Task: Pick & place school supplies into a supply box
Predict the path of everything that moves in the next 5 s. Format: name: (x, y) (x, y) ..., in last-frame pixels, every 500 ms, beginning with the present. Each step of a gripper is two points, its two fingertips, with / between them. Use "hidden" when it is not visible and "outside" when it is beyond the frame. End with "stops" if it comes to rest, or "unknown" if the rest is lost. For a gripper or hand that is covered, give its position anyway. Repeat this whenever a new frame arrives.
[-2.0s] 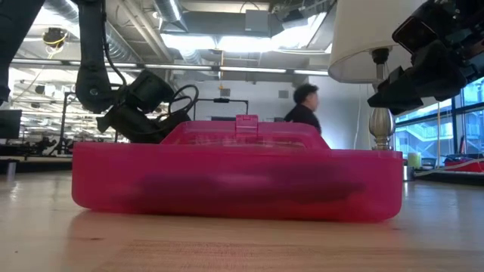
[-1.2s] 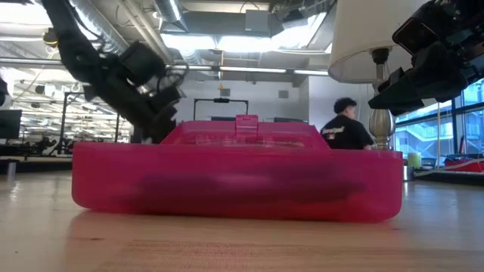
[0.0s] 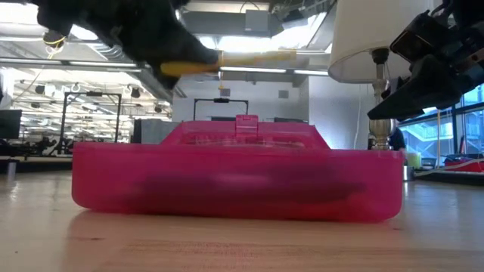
pink plastic supply box: (237, 173) (237, 173) (237, 174) (237, 173) (237, 173) (237, 173) (237, 173) (237, 173) (240, 164) (250, 145) (260, 138)
yellow pencil: (228, 63) (224, 140) (221, 152) hidden hidden hidden hidden hidden hidden hidden hidden
robot's left gripper: (218, 65)/(216, 61) (209, 149)/(207, 146) (207, 158)/(204, 153) (205, 130)/(199, 120) outside (93, 80)/(69, 63) (69, 201)/(43, 200) (82, 215)/(62, 217) (83, 215)/(64, 215) (101, 204)/(88, 203) (121, 201)/(113, 201)
robot's right gripper: (376, 110)/(369, 115) (371, 112)/(366, 117) (356, 120)/(355, 122) (349, 122)/(349, 124) (343, 118)/(344, 121) (339, 122)/(342, 125) (335, 125)/(339, 128) (317, 143)/(320, 147) (284, 125)/(286, 129) (297, 80)/(290, 90) (290, 83)/(283, 93)

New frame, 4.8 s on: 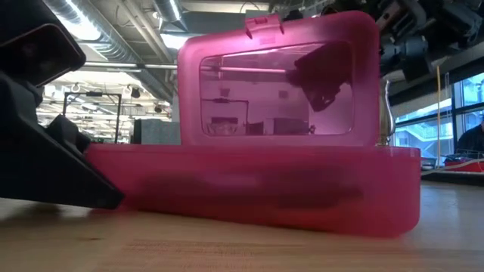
pink plastic supply box: (259, 138) (261, 140) (262, 146) (279, 147) (302, 146) (322, 145) (322, 154) (322, 163) (321, 168) stops
robot's left gripper: (120, 202)/(111, 200) (105, 199)/(92, 198) (100, 120)/(95, 115) (114, 175)/(116, 174) (149, 160)/(150, 155) (155, 165)/(156, 160) (153, 119)/(156, 117) (180, 92)/(183, 92) (212, 124)/(214, 122) (225, 134)/(227, 132) (228, 126)/(231, 124)
robot's right gripper: (297, 65)/(289, 76) (294, 87)/(287, 96) (310, 97)/(304, 103) (309, 78)/(301, 86) (305, 82)/(299, 87) (314, 49)/(306, 55) (344, 4)/(333, 14) (389, 42)/(377, 50) (390, 76)/(384, 80) (384, 78)/(379, 82) (381, 83)/(376, 85)

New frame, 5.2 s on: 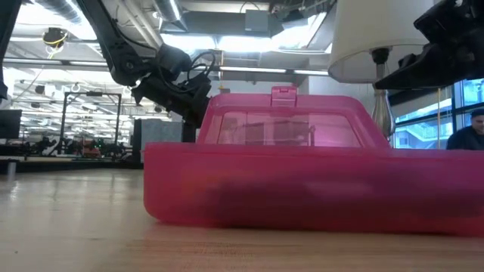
robot's left gripper: (228, 127)/(231, 124) (228, 129)/(231, 126) (229, 132)/(232, 128) (237, 124)/(240, 123) (243, 151)/(245, 152) (239, 158)/(240, 159) (237, 157)/(238, 159) (236, 163)/(237, 164) (236, 169)/(237, 172) (239, 169)/(239, 171) (241, 167)/(241, 170)
robot's right gripper: (381, 84)/(376, 85) (372, 85)/(371, 84) (371, 91)/(371, 89) (369, 95)/(371, 93) (371, 99)/(372, 97) (371, 99)/(372, 97) (371, 101)/(372, 99) stops

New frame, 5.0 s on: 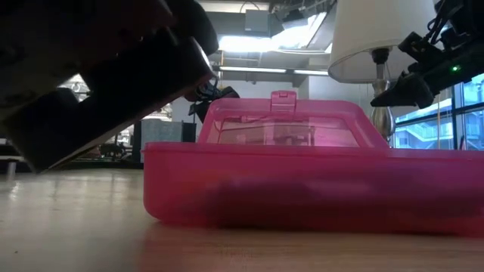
robot's left gripper: (241, 167)/(241, 170) (240, 165)/(240, 168) (233, 169)/(234, 172) (240, 173)/(240, 173) (233, 175)/(233, 175) (193, 177)/(193, 177) (192, 183)/(192, 183) (192, 180)/(192, 180) (185, 183)/(185, 183) (190, 185)/(190, 185) (188, 186)/(190, 187)

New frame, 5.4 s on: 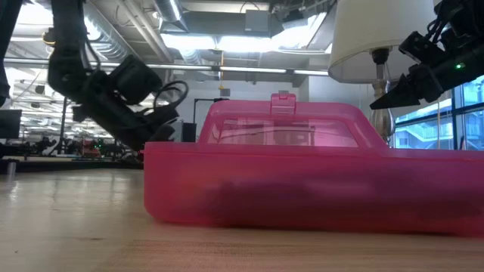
tan pencil: hidden hidden hidden hidden hidden (229, 95) (282, 102) (315, 106) hidden hidden hidden
robot's left gripper: (180, 184)/(182, 184) (187, 187)/(190, 187) (195, 187)/(197, 188) (191, 185)/(192, 186) (180, 155)/(180, 155) (204, 75)/(204, 75) (256, 50)/(256, 49) (273, 118)/(273, 118) (254, 147)/(254, 146) (260, 110)/(258, 103) (188, 34)/(180, 20)

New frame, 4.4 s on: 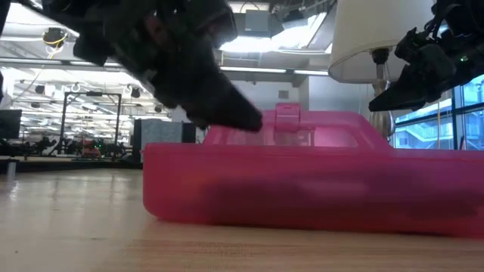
pink plastic supply box: (321, 175) (321, 175) (321, 175) (321, 175) (322, 174) (333, 157) (348, 140) (352, 156) (343, 179) (334, 180) (333, 181)
robot's left gripper: (259, 130)/(257, 125) (209, 30)/(200, 13) (106, 27)/(106, 27) (132, 198)/(131, 198) (162, 201)/(162, 201) (188, 195)/(187, 195) (209, 188)/(209, 188) (212, 185)/(212, 185) (182, 200)/(181, 200) (203, 19)/(202, 19) (226, 98)/(226, 98)
robot's right gripper: (370, 105)/(369, 108) (369, 105)/(369, 108) (367, 104)/(369, 107) (360, 120)/(362, 124) (347, 126)/(347, 131) (346, 96)/(341, 104) (369, 76)/(358, 88) (365, 84)/(350, 98) (346, 134)/(327, 143) (362, 156)/(340, 161) (365, 157)/(342, 162)

